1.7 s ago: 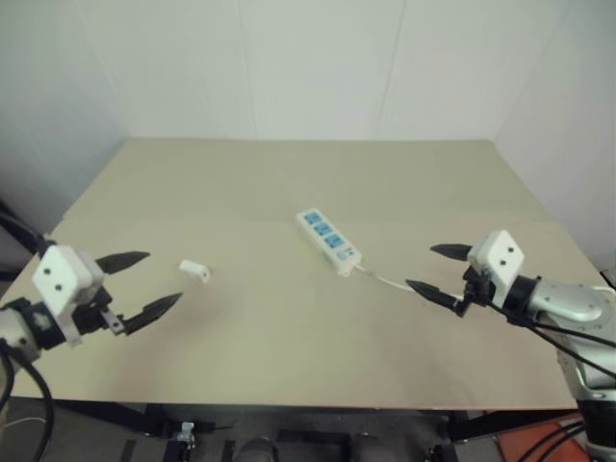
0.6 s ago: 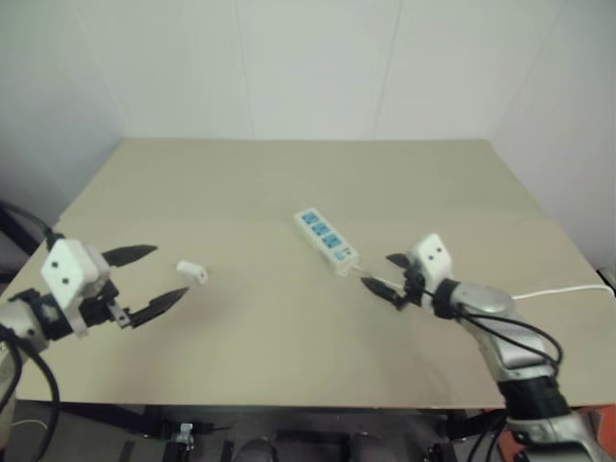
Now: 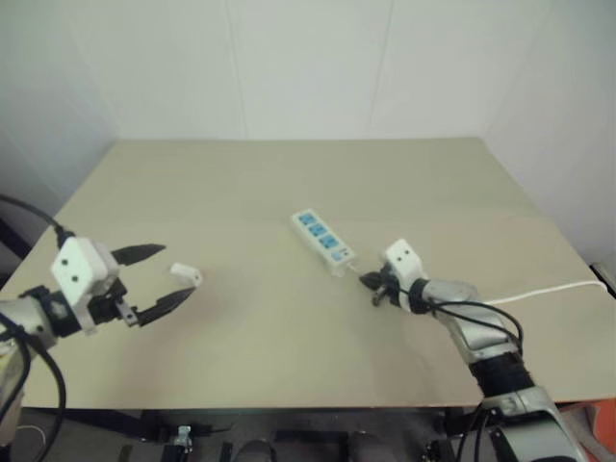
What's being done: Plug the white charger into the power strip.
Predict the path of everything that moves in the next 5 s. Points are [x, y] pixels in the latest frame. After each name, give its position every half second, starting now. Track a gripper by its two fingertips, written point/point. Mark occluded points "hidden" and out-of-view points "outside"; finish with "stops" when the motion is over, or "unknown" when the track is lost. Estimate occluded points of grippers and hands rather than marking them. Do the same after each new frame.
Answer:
white power strip with blue sockets: [323, 242] [325, 252] [326, 262] [327, 270] [318, 272] [310, 275] [296, 287] [280, 303] stops
white charger: [187, 274] [187, 274] [188, 273] [188, 273] [182, 275] [176, 278] [173, 277] stops
left gripper: [196, 287]/[167, 247] [201, 286]/[172, 246] [205, 286]/[178, 245] [208, 286]/[181, 245] [208, 287]/[181, 245] [208, 289]/[182, 246] [200, 273]/[187, 231] [187, 256]/[198, 214] [180, 271]/[199, 236] [166, 289]/[190, 257] [161, 294]/[183, 267]
right gripper: [358, 278]/[363, 275] [348, 281]/[361, 272] [337, 283]/[360, 269] [324, 288]/[352, 270] [317, 291]/[344, 272] [310, 293]/[335, 274] [306, 305]/[323, 279] [300, 320]/[309, 286] [300, 324]/[308, 288] stops

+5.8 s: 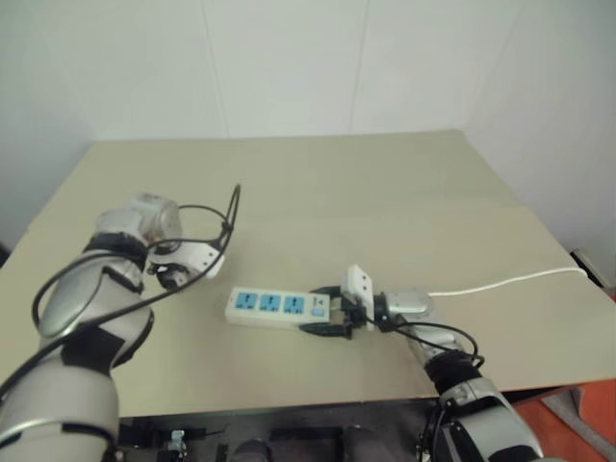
white charger: [170, 276] [211, 246] [270, 201] [276, 244] [282, 286] [286, 294] [290, 296] [295, 301] [292, 304] stops
left gripper: [169, 290]/[177, 271] [214, 256]/[218, 242] [286, 204]/[282, 187] [291, 244]/[287, 226] [295, 289]/[293, 270] [299, 298]/[297, 280] [303, 300]/[301, 283] [307, 305]/[304, 288] [304, 308]/[302, 292] [303, 311]/[300, 294] [302, 320]/[299, 292]

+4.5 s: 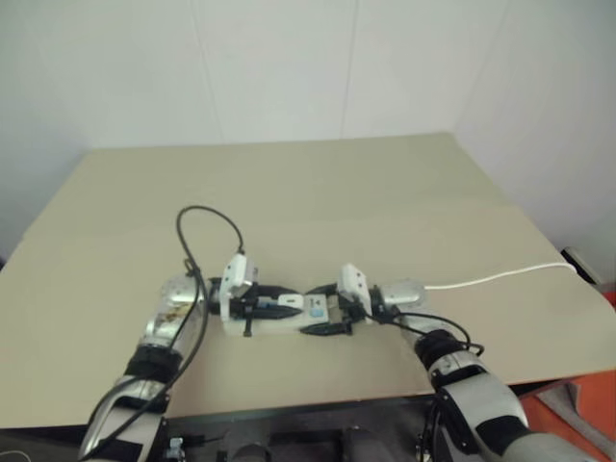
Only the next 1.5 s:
left gripper: [303, 311]/[300, 294] [302, 320]/[299, 292] [288, 261]/[284, 220] [265, 271]/[258, 233]
right gripper: [298, 330]/[303, 294] [298, 331]/[303, 295] [298, 335]/[301, 295] [326, 320]/[327, 283]

